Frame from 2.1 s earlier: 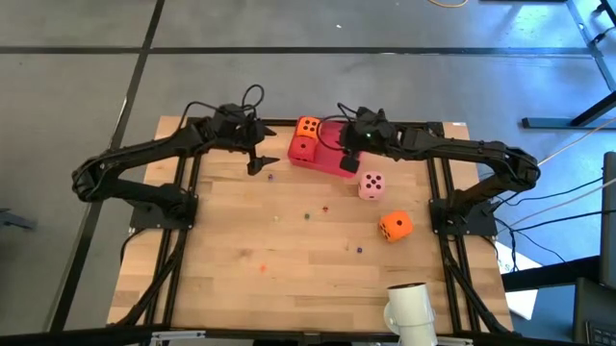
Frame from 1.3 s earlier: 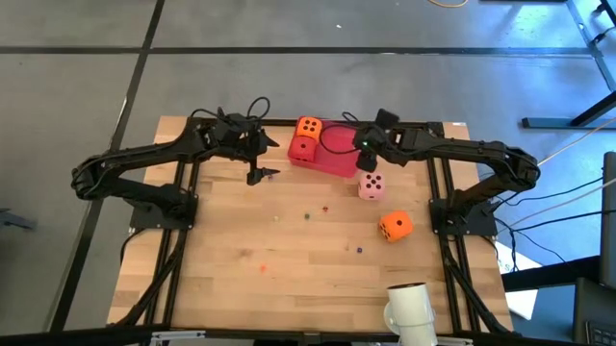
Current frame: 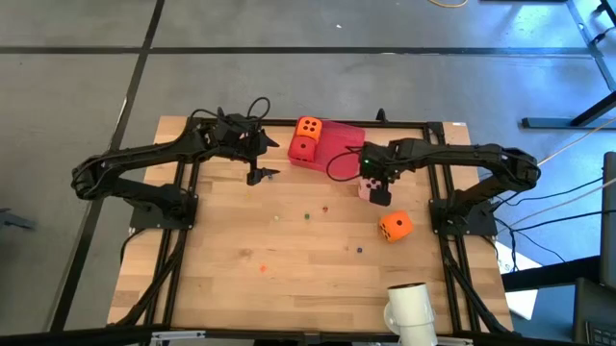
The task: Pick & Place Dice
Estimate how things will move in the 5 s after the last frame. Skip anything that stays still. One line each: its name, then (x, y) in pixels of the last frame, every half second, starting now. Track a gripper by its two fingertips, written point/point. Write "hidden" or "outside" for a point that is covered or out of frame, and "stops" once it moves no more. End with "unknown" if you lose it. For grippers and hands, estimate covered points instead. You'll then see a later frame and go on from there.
large pink die: (372, 185) (372, 185) (371, 185) (370, 184) (370, 183) (370, 183) (362, 195) (341, 187) (333, 142) stops
robot's right gripper: (373, 195)/(377, 173) (373, 193)/(377, 171) (372, 190)/(375, 170) (371, 188)/(374, 173) (371, 187)/(373, 176) (373, 184)/(374, 180) (373, 191)/(373, 187) (345, 192)/(345, 189) (338, 140)/(338, 137) (340, 143)/(341, 141) (335, 142)/(337, 135)

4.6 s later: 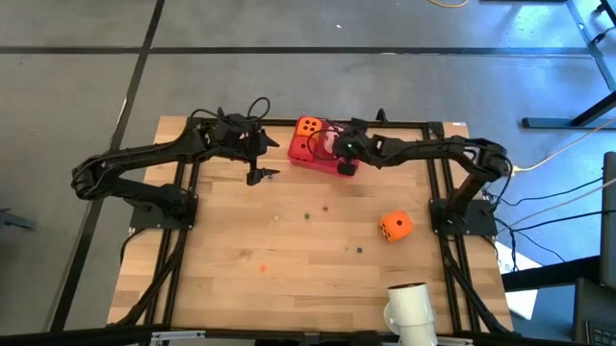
robot's right gripper: (340, 143)/(341, 141) (334, 142)/(336, 135) (335, 138)/(339, 126) (343, 150)/(347, 141) (344, 146)/(347, 140) (353, 151)/(356, 146) (371, 176)/(380, 167) (387, 193)/(404, 182) (387, 206)/(405, 195) (387, 217)/(406, 205) (380, 216)/(400, 206)

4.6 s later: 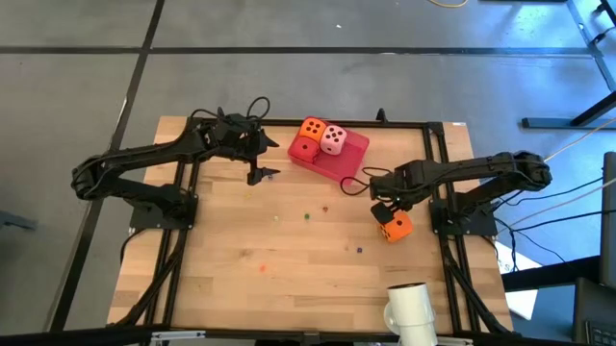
large orange die: (396, 226) (396, 226) (396, 227) (397, 227) (397, 227) hidden hidden hidden (331, 162) (330, 159) (328, 157)
robot's left gripper: (278, 145)/(279, 169) (278, 145)/(279, 169) (278, 145)/(279, 169) (278, 145)/(279, 169) (278, 145)/(279, 169) (278, 145)/(279, 169) (278, 145)/(279, 169) (278, 145)/(279, 169) (278, 145)/(279, 169) (283, 137)/(286, 161) (291, 130)/(295, 154)
robot's right gripper: (387, 217)/(406, 205) (381, 216)/(402, 206) (387, 229)/(411, 220) (390, 231)/(413, 223) (389, 232)/(411, 224) (378, 226)/(400, 217) (349, 188)/(367, 169) (336, 179)/(345, 157) (329, 171)/(336, 149) (329, 167)/(336, 146) (329, 164)/(336, 144)

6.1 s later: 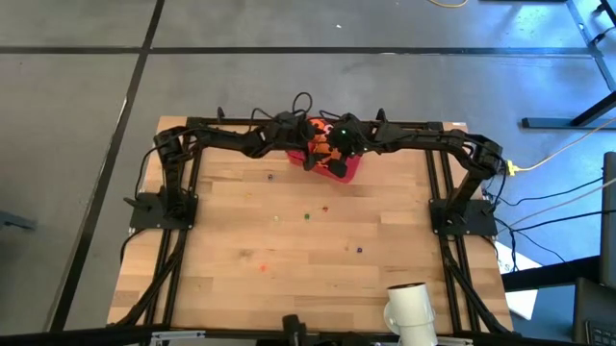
large pink die: (332, 139) (331, 139) (327, 138) (327, 138) (327, 138) (326, 138) (321, 137) (317, 136) stops
large orange die: (327, 155) (326, 155) (321, 154) (321, 154) (321, 154) (320, 154) (317, 155) (314, 156) (311, 156) stops
pink plastic tray: (326, 151) (326, 151) (322, 151) (322, 151) (322, 151) (321, 151) (316, 150) (312, 149) stops
large red die: (302, 150) (302, 150) (298, 150) (298, 150) (298, 150) (296, 150) (292, 149) (287, 149) stops
robot's left gripper: (325, 132)/(330, 153) (321, 129)/(328, 150) (323, 131)/(328, 152) (319, 131)/(324, 152) (317, 132)/(322, 153) (314, 134)/(319, 155) (312, 138)/(317, 159) (311, 139)/(315, 159) (306, 130)/(312, 151) (307, 127)/(315, 148) (295, 122)/(303, 143)

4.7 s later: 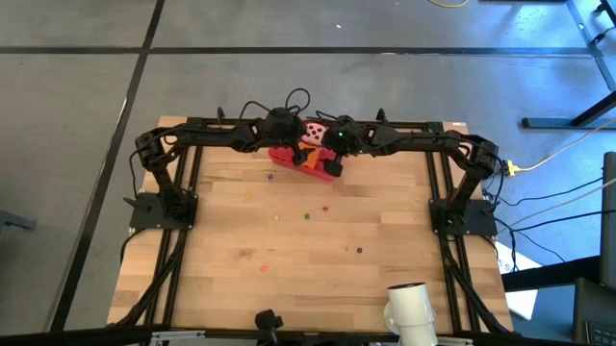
tiny gray die: (270, 177) (270, 177) (270, 177) (270, 177) (270, 177) (270, 177) (270, 177) (270, 177) (271, 177) (277, 177) (296, 176)
robot's left gripper: (305, 125)/(313, 145) (283, 122)/(293, 143) (269, 152)/(278, 171) (265, 149)/(276, 168) (257, 143)/(271, 161) (261, 166)/(268, 186) (267, 170)/(271, 184) (267, 170)/(269, 177) (271, 173)/(272, 177) (276, 175)/(276, 177) (301, 170)/(301, 173)
robot's right gripper: (321, 161)/(328, 140) (338, 171)/(345, 148) (343, 202)/(348, 180) (340, 204)/(344, 183) (337, 209)/(340, 192) stops

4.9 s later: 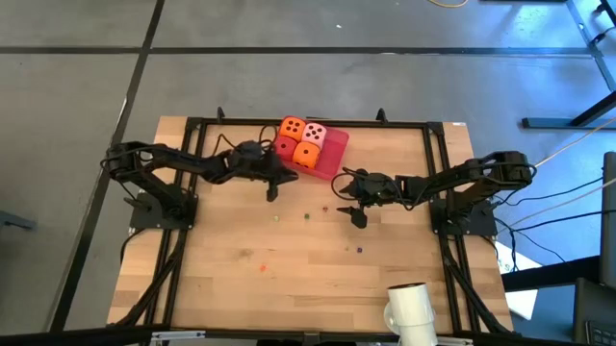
robot's left gripper: (296, 173)/(296, 175) (326, 167)/(326, 170) (327, 158)/(327, 162) (328, 154)/(328, 163) (325, 152)/(326, 159) (324, 157)/(325, 162) (325, 164)/(325, 172) (320, 159)/(321, 168) (292, 158)/(294, 166) (282, 160)/(285, 167) (282, 161)/(285, 168)
robot's right gripper: (337, 209)/(340, 192) (337, 208)/(339, 192) (336, 208)/(339, 192) (336, 208)/(339, 192) (336, 208)/(339, 192) (336, 208)/(339, 192) (336, 208)/(339, 192) (335, 207)/(337, 191) (322, 217)/(322, 204) stops

